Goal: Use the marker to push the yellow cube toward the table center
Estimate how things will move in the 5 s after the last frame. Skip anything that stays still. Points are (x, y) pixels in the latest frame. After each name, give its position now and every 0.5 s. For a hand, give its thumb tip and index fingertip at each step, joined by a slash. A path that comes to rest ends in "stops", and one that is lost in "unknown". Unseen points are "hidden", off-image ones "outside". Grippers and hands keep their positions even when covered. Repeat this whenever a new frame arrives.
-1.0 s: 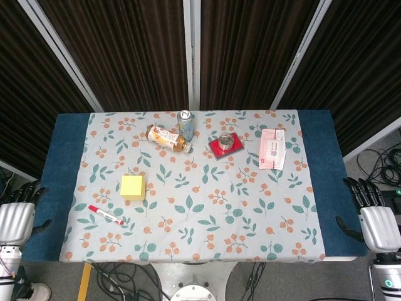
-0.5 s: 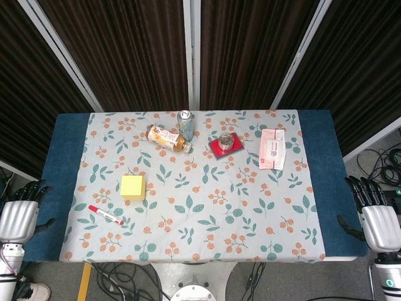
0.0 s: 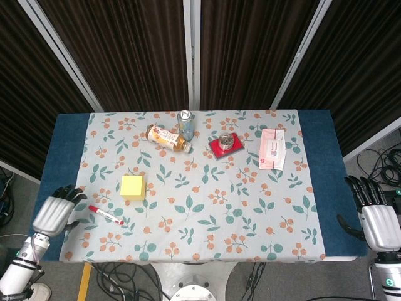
red and white marker: (106, 215) (106, 215) (106, 215) (106, 215) (107, 214) (99, 208) (92, 198) (109, 191) (127, 185) (152, 186) (170, 189)
yellow cube: (133, 187) (133, 187) (133, 187) (133, 187) (133, 187) (133, 187) (136, 187) (143, 187) (157, 186) (182, 189) (199, 191)
left robot hand: (79, 222)/(86, 198) (94, 223)/(104, 203) (98, 218)/(108, 204) (101, 217)/(109, 205) (102, 216)/(107, 206) (94, 210)/(96, 201) (88, 200)/(90, 191) (106, 193)/(109, 185) (124, 187)/(128, 179) (148, 189)/(153, 179) (165, 191)/(171, 182)
right robot hand: (338, 215)/(345, 177) (338, 215)/(345, 177) (339, 216)/(346, 178) (340, 216)/(347, 178) (340, 216)/(348, 179) (341, 216)/(348, 179) (342, 216)/(349, 179) (343, 217)/(351, 180) (346, 218)/(354, 181) (349, 218)/(358, 182) (352, 220)/(362, 183)

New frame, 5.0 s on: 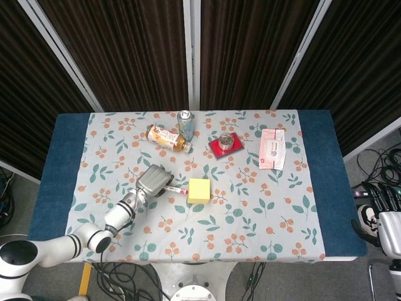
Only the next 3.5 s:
red and white marker: (170, 189) (177, 187) (182, 188) (193, 190) (174, 183) (123, 186) stops
yellow cube: (199, 191) (207, 191) (211, 191) (222, 192) stops
left robot hand: (165, 191)/(171, 182) (172, 189)/(177, 180) (177, 190)/(182, 181) (188, 192)/(194, 183) (169, 186)/(174, 176) (118, 189)/(122, 179) (119, 195)/(128, 175) (71, 193)/(69, 157)
right robot hand: (352, 220)/(362, 183) (352, 220)/(362, 184) (351, 220)/(361, 183) (351, 220)/(360, 182) (348, 219)/(357, 182) (345, 219)/(352, 181) (347, 220)/(354, 182) (348, 219)/(358, 182)

